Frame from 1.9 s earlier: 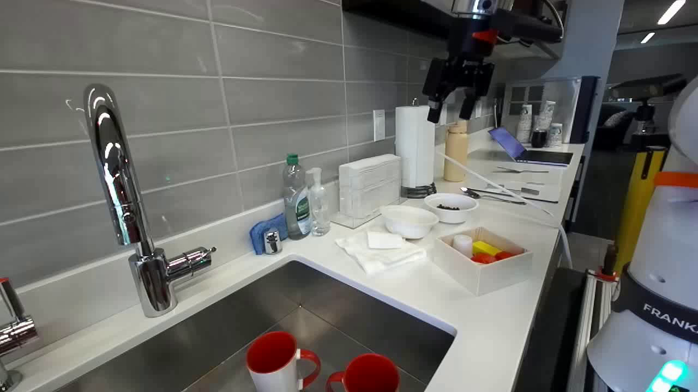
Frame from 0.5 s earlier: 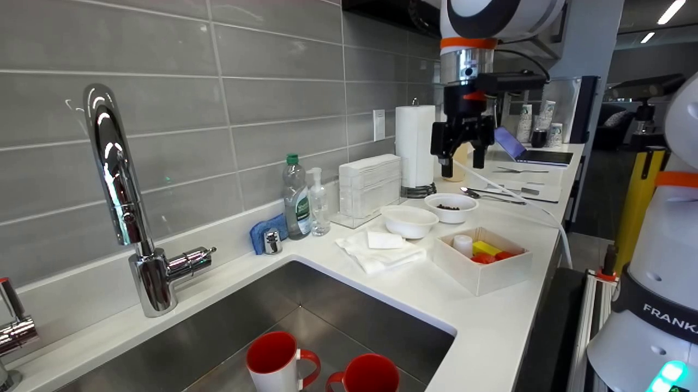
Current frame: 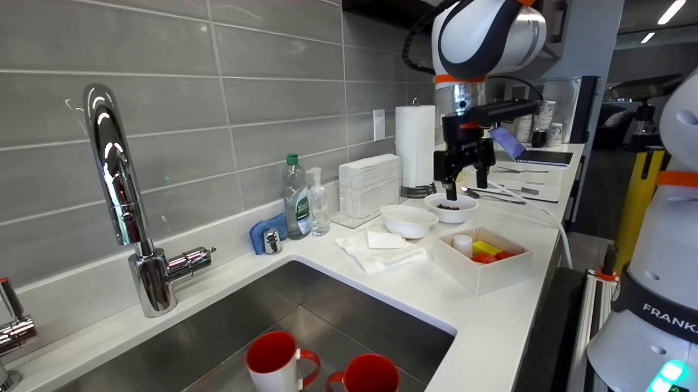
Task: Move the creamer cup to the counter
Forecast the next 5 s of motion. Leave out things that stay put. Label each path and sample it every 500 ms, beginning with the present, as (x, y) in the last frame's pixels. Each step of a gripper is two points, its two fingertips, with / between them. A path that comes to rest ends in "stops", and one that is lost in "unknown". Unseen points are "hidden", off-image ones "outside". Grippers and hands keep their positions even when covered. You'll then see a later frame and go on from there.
red toy pieces: (493, 260) (493, 260) (490, 259) (487, 258) (482, 258) stops
gripper: (481, 189)/(453, 200) (478, 214)/(450, 226) (481, 234)/(452, 248) (468, 244)/(452, 252) (452, 246)/(452, 246) (457, 243)/(449, 247) (466, 224)/(439, 235) (472, 221)/(444, 233) (476, 222)/(448, 235) (472, 225)/(444, 237) (474, 229)/(446, 242)

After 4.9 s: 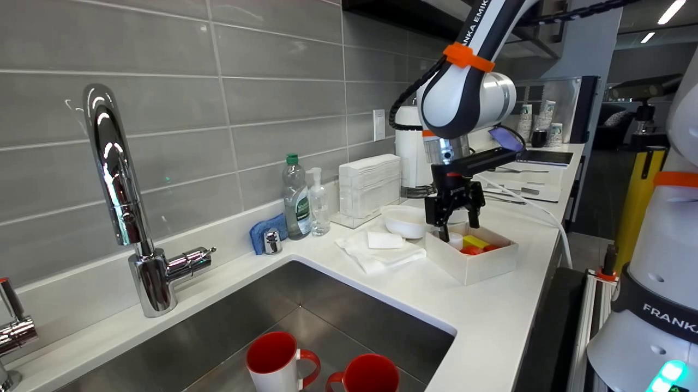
small white creamer cup: (454, 245) (454, 245) (453, 245) (453, 245) (454, 245) (456, 244) (458, 242) (458, 239) (456, 221) (473, 187) (507, 193)
gripper: (473, 228)/(446, 241) (475, 234)/(449, 247) (464, 234)/(438, 245) (458, 238)/(441, 247) (472, 237)/(447, 251) (468, 242)/(453, 250) (464, 243)/(454, 248) (463, 241)/(454, 246) (463, 223)/(454, 226) (482, 188)/(471, 189) (514, 196)/(502, 197)

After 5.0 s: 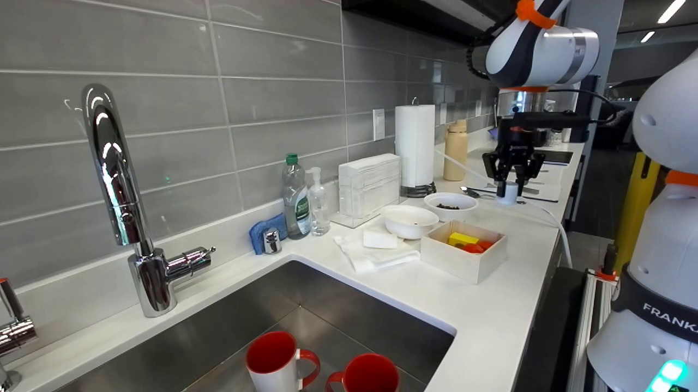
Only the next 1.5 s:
small white creamer cup: (507, 193) (510, 223) (502, 235) (486, 233)
gripper: (514, 196)/(502, 197) (517, 226)/(505, 228) (510, 233)/(480, 238) (486, 224)/(455, 231)

